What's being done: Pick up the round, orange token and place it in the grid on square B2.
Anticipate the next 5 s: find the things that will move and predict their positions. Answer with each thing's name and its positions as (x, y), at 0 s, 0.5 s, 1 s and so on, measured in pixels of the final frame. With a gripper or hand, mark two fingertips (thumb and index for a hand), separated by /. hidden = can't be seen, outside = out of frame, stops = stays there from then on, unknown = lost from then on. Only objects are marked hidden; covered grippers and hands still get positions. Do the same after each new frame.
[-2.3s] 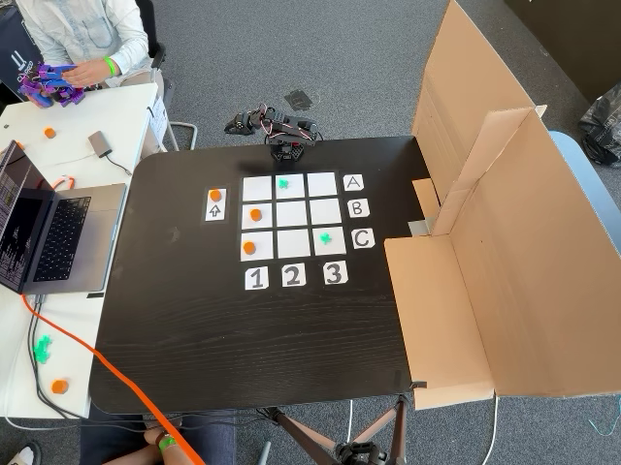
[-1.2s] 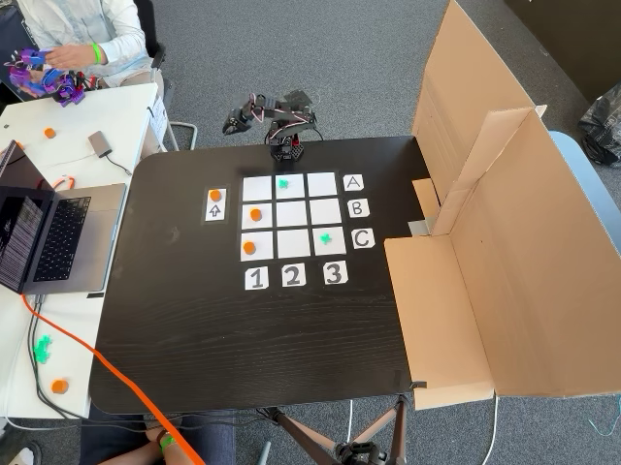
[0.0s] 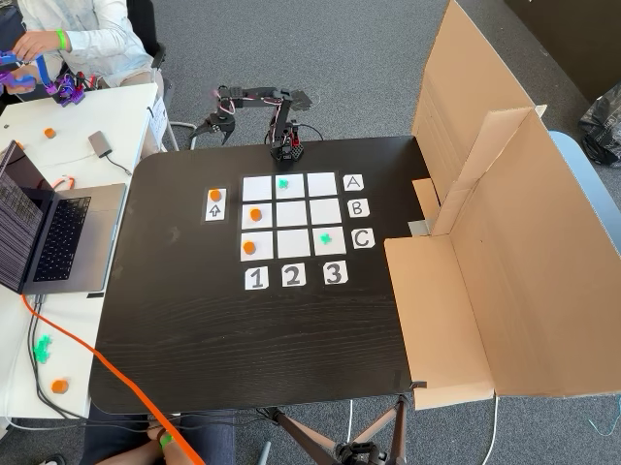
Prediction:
round orange token: (215, 195) (215, 195) (215, 195) (215, 195) (215, 195) (215, 195) (216, 194) (215, 193) (204, 181) (193, 162) (235, 171)
black robot gripper: (189, 138)/(222, 144) (189, 161)/(222, 159) (190, 181)/(222, 174) (192, 196)/(223, 184) (195, 203)/(224, 190) (202, 204)/(224, 192) (210, 201)/(223, 192) (211, 198)/(221, 191) (200, 187)/(211, 180) (187, 167)/(198, 162) (233, 177)/(238, 170)
human hand on the left: (8, 74)/(10, 90) (12, 86)/(6, 100) (15, 97)/(5, 110) (17, 104)/(7, 120) (19, 107)/(10, 124) (19, 108)/(11, 124) (19, 108)/(12, 124) (18, 108)/(12, 123) (10, 97)/(3, 108) (5, 89)/(1, 99) (19, 89)/(19, 101)
human hand on the right: (21, 41)/(13, 52) (13, 48)/(5, 61) (9, 55)/(2, 70) (9, 62)/(3, 78) (9, 64)/(3, 82) (9, 65)/(3, 83) (9, 66)/(3, 84) (9, 65)/(3, 82) (8, 53)/(2, 69) (8, 46)/(1, 60) (17, 47)/(9, 59)

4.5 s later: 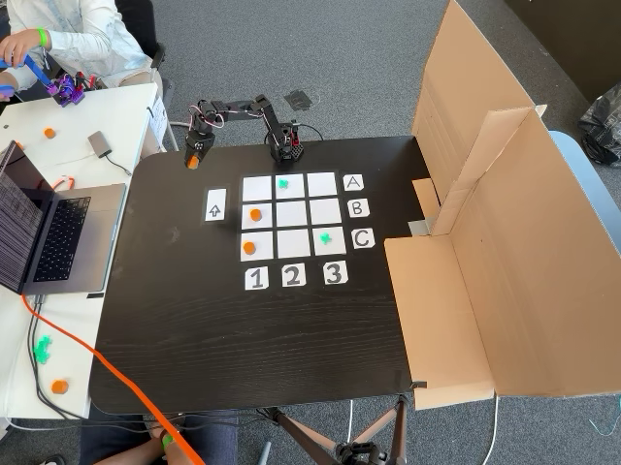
round orange token: (193, 162) (235, 171) (277, 180) (299, 189) (292, 199) (288, 207) stops
black robot gripper: (187, 167)/(198, 162) (233, 177)/(238, 170) (279, 187)/(278, 178) (302, 196)/(299, 186) (293, 205)/(292, 195) (288, 214)/(288, 204) (286, 220)/(285, 205) (280, 220)/(282, 198) (223, 168)/(240, 153) (224, 152)/(233, 145) (224, 137)/(227, 136)
human hand on the left: (5, 89)/(1, 99) (19, 89)/(19, 101) (33, 89)/(36, 103) (42, 93)/(45, 107) (43, 102)/(42, 115) (45, 108)/(42, 121) (45, 108)/(41, 121) (42, 103)/(33, 116) (14, 87)/(15, 101) (23, 90)/(27, 103) (33, 92)/(39, 104)
human hand on the right: (8, 46)/(1, 60) (17, 47)/(9, 59) (27, 49)/(17, 59) (33, 54)/(22, 62) (34, 64)/(22, 74) (34, 71)/(22, 83) (33, 71)/(22, 84) (30, 61)/(20, 73) (26, 37)/(15, 47) (40, 47)/(28, 56) (54, 57)/(42, 64)

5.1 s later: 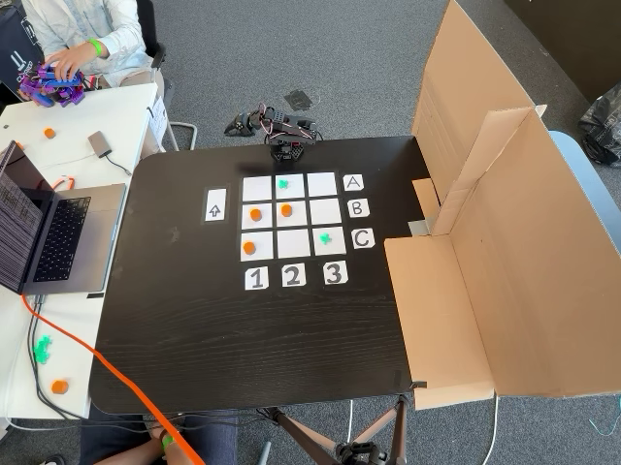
human hand on the left: (35, 93)/(42, 105) (41, 58)/(42, 64) (46, 24)/(42, 24) (49, 3)/(43, 0) (49, 3)/(42, 0) (48, 3)/(41, 0) (47, 3)/(39, 0) (46, 3)/(38, 0) (38, 3)/(29, 0) (34, 3)/(24, 0) (34, 3)/(24, 0)
human hand on the right: (56, 59)/(45, 66) (82, 61)/(74, 70) (109, 64)/(103, 73) (124, 66)/(120, 76) stops

